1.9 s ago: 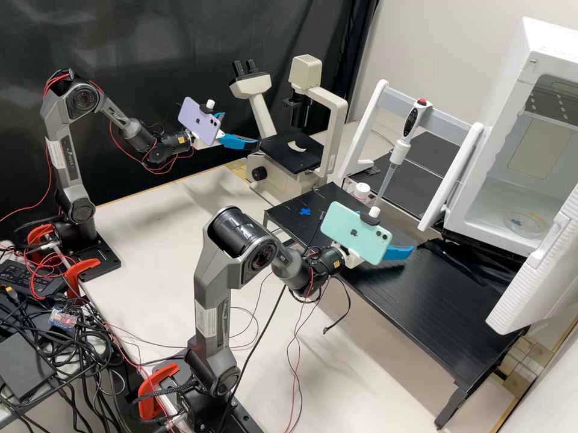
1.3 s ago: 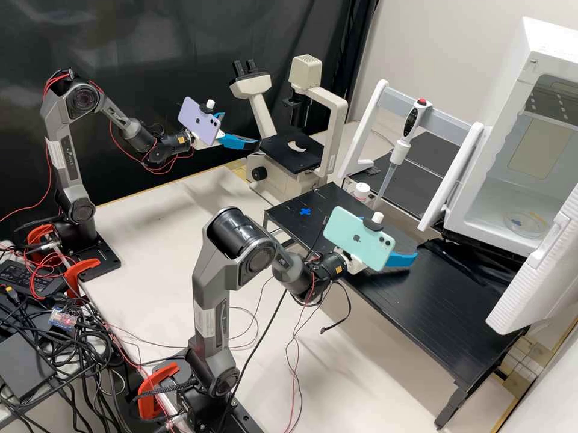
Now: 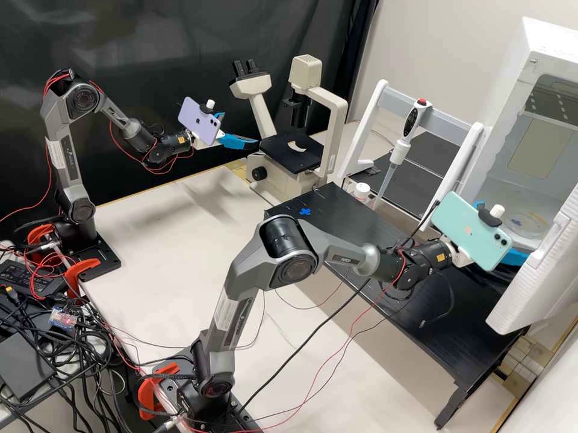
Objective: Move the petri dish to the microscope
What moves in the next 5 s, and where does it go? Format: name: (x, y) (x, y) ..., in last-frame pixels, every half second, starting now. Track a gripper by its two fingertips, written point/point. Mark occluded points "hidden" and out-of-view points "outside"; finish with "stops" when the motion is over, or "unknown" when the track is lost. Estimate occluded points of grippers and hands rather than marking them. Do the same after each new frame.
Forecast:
clear petri dish: (526, 223) (526, 223) (526, 223) (526, 223) (526, 223) (526, 223) (526, 223) (507, 218) (461, 208) (415, 197) (345, 171)
robot's right gripper: (540, 261)/(486, 210) (561, 240)/(506, 194) (558, 239)/(503, 199) (546, 241)/(492, 202) (539, 237)/(506, 214) (542, 239)/(508, 215) (543, 240)/(509, 216) (539, 247)/(505, 222) (537, 256)/(501, 229) (482, 242)/(446, 215) (356, 175)/(318, 165)

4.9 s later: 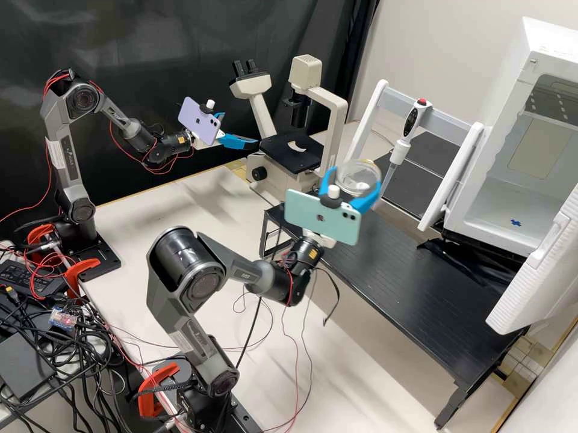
clear petri dish: (358, 177) (295, 149) (282, 148) (284, 147) (287, 145) (291, 145) (299, 146) (304, 147) (300, 147) (294, 143) (290, 141)
robot's right gripper: (379, 189)/(341, 174) (316, 153)/(280, 148) (298, 149)/(265, 148) (301, 157)/(270, 153) (296, 159)/(267, 153) (308, 158)/(279, 152) (308, 155)/(279, 150) (319, 162)/(292, 154) (315, 162)/(287, 154) (306, 160)/(278, 153) (317, 164)/(271, 152)

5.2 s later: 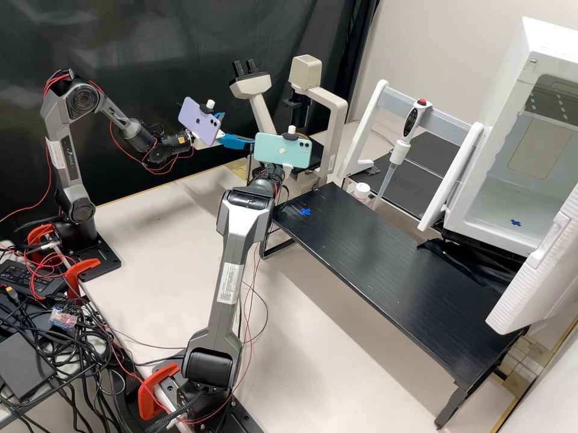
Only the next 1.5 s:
robot's right gripper: (313, 162)/(266, 151) (304, 164)/(255, 155) (302, 175)/(251, 169) (346, 191)/(287, 177)

